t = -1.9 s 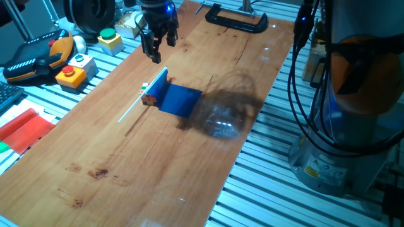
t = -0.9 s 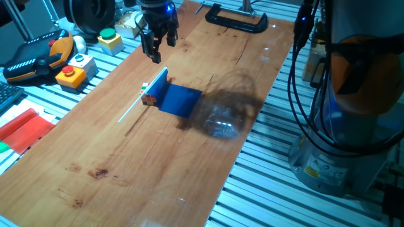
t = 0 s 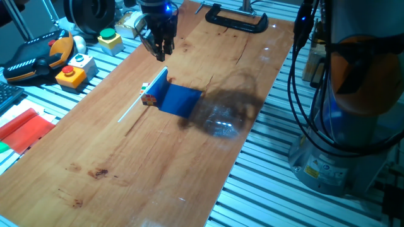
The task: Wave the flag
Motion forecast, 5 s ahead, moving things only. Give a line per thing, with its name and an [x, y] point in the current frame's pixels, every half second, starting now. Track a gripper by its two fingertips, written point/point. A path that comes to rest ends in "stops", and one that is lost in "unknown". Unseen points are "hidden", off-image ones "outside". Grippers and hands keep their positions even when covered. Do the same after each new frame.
gripper: [161, 59]/[166, 54] [163, 57]/[163, 57] [158, 63]/[158, 63] [151, 70]/[151, 70] [146, 79]/[146, 79] [145, 80]/[145, 80] [144, 80]/[144, 80] [141, 84]/[141, 84] [139, 90]/[139, 90] [138, 93]/[138, 93] [138, 93]/[138, 93]

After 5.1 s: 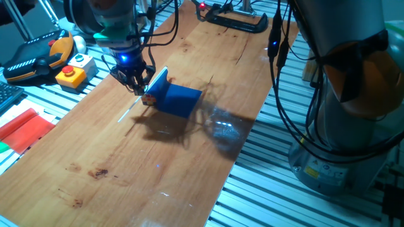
gripper: [138, 93]/[138, 93] [138, 93]/[138, 93] [134, 99]/[134, 99] [128, 105]/[128, 105] [119, 106]/[129, 110] [114, 109]/[130, 115] [116, 113]/[131, 119] [117, 115]/[130, 120] [121, 117]/[130, 121] [124, 116]/[125, 116] [124, 105]/[125, 106]

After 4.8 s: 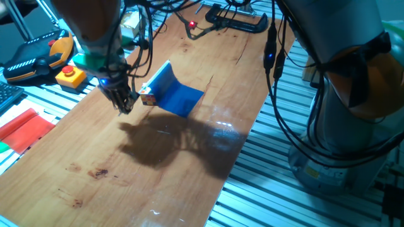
blue flag on white stick: [171, 92] [173, 87] [177, 84] [181, 80] [181, 80] [181, 82] [183, 80] [187, 74] [189, 69] [196, 71] [201, 74]
gripper: [124, 110]/[125, 111] [126, 102]/[126, 102] [128, 96]/[129, 96] [132, 93]/[133, 93] [132, 92]/[133, 93] [132, 93]/[133, 93] [133, 90]/[133, 91] [134, 78]/[134, 78] [135, 75]/[136, 76] [139, 74]/[140, 74] [140, 75]/[141, 75]

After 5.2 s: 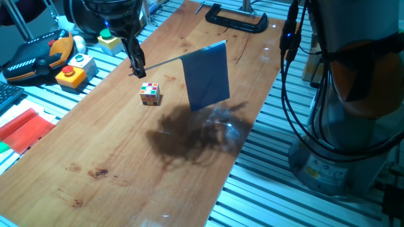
blue flag on white stick: [201, 74] [201, 73] [201, 73] [200, 73] [199, 73] [195, 71] [191, 66] [188, 58] [186, 50] [179, 47] [173, 44]

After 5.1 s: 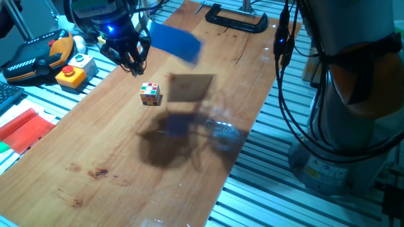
blue flag on white stick: [172, 44] [166, 44] [152, 55] [136, 60] [141, 57] [147, 55] [156, 53] [167, 54] [174, 58] [181, 61] [187, 65]

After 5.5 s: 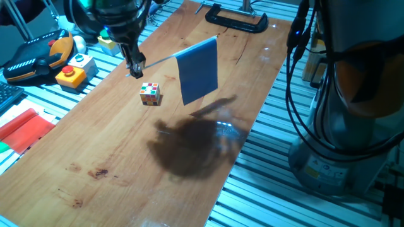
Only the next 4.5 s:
blue flag on white stick: [194, 69] [199, 70] [195, 66] [195, 61] [191, 57] [185, 53] [178, 53] [175, 51] [156, 59] [141, 56]

